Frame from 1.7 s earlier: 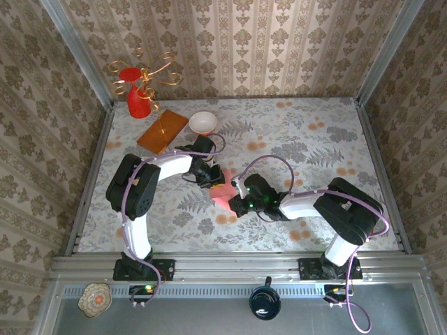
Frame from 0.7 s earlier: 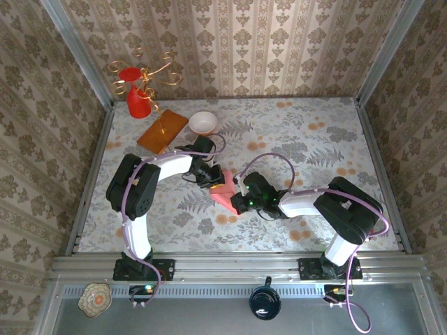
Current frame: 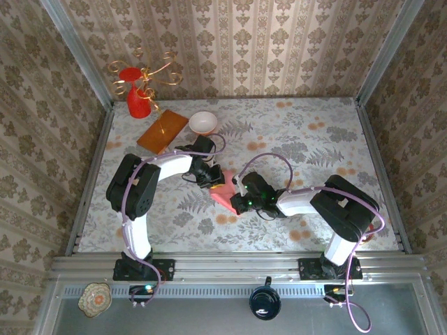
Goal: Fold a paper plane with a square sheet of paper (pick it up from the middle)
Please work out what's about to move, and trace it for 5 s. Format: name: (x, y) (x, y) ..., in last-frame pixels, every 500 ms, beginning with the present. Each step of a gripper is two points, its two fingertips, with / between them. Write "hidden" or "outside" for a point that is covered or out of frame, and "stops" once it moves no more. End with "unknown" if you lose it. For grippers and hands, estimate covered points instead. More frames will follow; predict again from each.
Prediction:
robot's left gripper: (220, 185)/(223, 185) (217, 181)/(221, 180) (215, 191)/(218, 189) (221, 195)/(223, 194) (220, 197)/(222, 196) (219, 199)/(220, 198) (219, 198)/(220, 197) stops
robot's right gripper: (233, 199)/(233, 199) (233, 199)/(233, 198) (232, 199)/(232, 199) (231, 200)/(231, 200) (231, 200)/(231, 200) (231, 200)/(231, 200) (237, 189)/(247, 188) (231, 195)/(233, 195) (226, 201)/(227, 201) (229, 203)/(230, 203) (231, 204)/(232, 204)

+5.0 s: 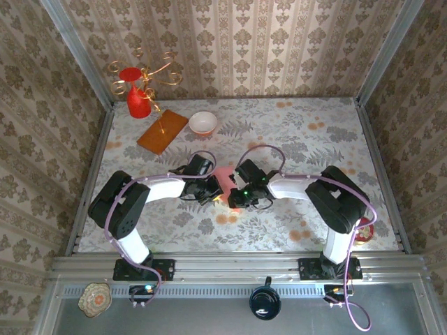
robot's left gripper: (220, 195)/(220, 194) (220, 195)/(220, 194) (220, 195)/(221, 194) (220, 190)/(221, 189) (228, 197)/(229, 196) (227, 197)/(228, 197) (216, 190)/(216, 190) (199, 182)/(200, 181) (208, 192)/(214, 188) (212, 194)/(218, 188) (214, 191)/(220, 186)
robot's right gripper: (231, 205)/(232, 204) (244, 213)/(245, 213) (233, 203)/(233, 203) (233, 204)/(234, 204) (234, 204)/(234, 204) (234, 205)/(234, 205) (235, 205)/(235, 205) (232, 202)/(235, 203) (225, 194)/(231, 195) (229, 193)/(235, 194) (230, 194)/(236, 195)

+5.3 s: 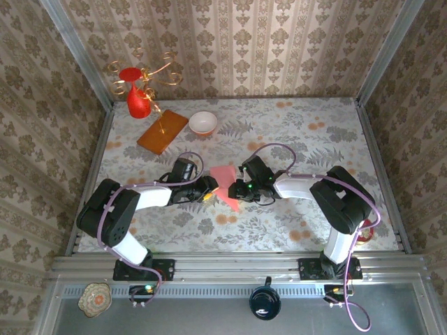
robot's left gripper: (212, 193)/(218, 187) (214, 190)/(219, 185) (212, 193)/(217, 187) (216, 189)/(220, 184) (217, 186)/(221, 181) (220, 183)/(220, 182) (220, 180)/(221, 180) (221, 176)/(221, 175) (220, 177)/(221, 177) (220, 178)/(221, 176) (194, 176)/(200, 168)
robot's right gripper: (231, 194)/(236, 195) (231, 194)/(237, 195) (233, 194)/(237, 195) (233, 194)/(237, 195) (233, 194)/(237, 195) (234, 191)/(239, 193) (238, 186)/(248, 183) (231, 194)/(238, 190) (231, 192)/(238, 188) (233, 192)/(236, 190) (231, 195)/(232, 194)

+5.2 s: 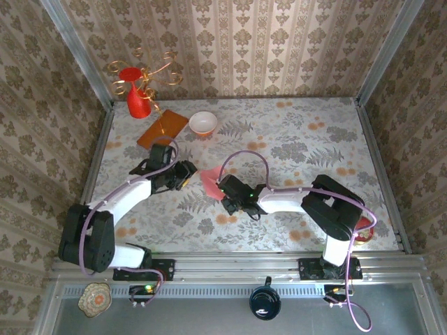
robot's left gripper: (188, 179)/(195, 171) (196, 184)/(204, 177) (212, 191)/(220, 185) (215, 191)/(224, 186) (214, 192)/(224, 187) (215, 189)/(225, 183) (217, 187)/(227, 182) (215, 189)/(225, 184) stops
robot's right gripper: (230, 198)/(231, 197) (230, 197)/(231, 197) (230, 198)/(231, 198) (229, 197)/(231, 198) (229, 197)/(231, 197) (229, 196)/(231, 197) (229, 196)/(231, 197) (228, 196)/(231, 197) (237, 194)/(242, 195) (228, 199)/(231, 199) (229, 202)/(232, 202)

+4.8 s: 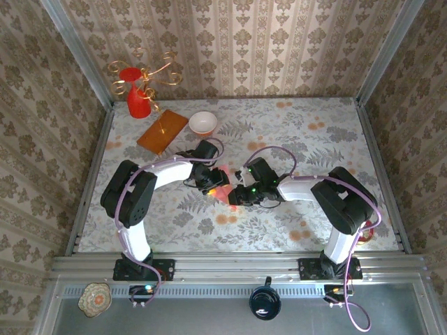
robot's left gripper: (215, 191)/(225, 186) (215, 191)/(225, 186) (215, 191)/(225, 186) (213, 188)/(224, 184) (222, 174)/(226, 173) (231, 180)/(232, 179) (224, 179)/(225, 179) stops
robot's right gripper: (229, 201)/(232, 201) (229, 202)/(232, 202) (229, 203)/(232, 203) (231, 204)/(234, 204) (232, 205)/(235, 205) (233, 206)/(235, 206) (233, 206)/(235, 206) (233, 206)/(235, 206) (232, 205)/(235, 206) (229, 190)/(231, 190) (230, 196)/(231, 197)

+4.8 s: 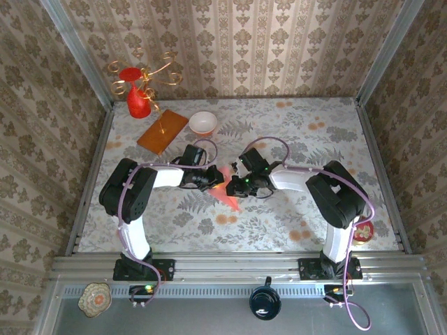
robot's left gripper: (223, 182)/(224, 181) (222, 182)/(223, 181) (226, 182)/(227, 182) (225, 187)/(227, 186) (210, 174)/(211, 173) (208, 161)/(209, 161) (219, 181)/(220, 181) stops
robot's right gripper: (227, 194)/(229, 194) (232, 197)/(232, 197) (232, 198)/(233, 198) (233, 198)/(233, 198) (233, 198)/(234, 198) (233, 198)/(234, 198) (233, 198)/(234, 198) (230, 193)/(231, 193) (228, 192)/(229, 192) (235, 200)/(236, 200) (244, 209)/(244, 209)

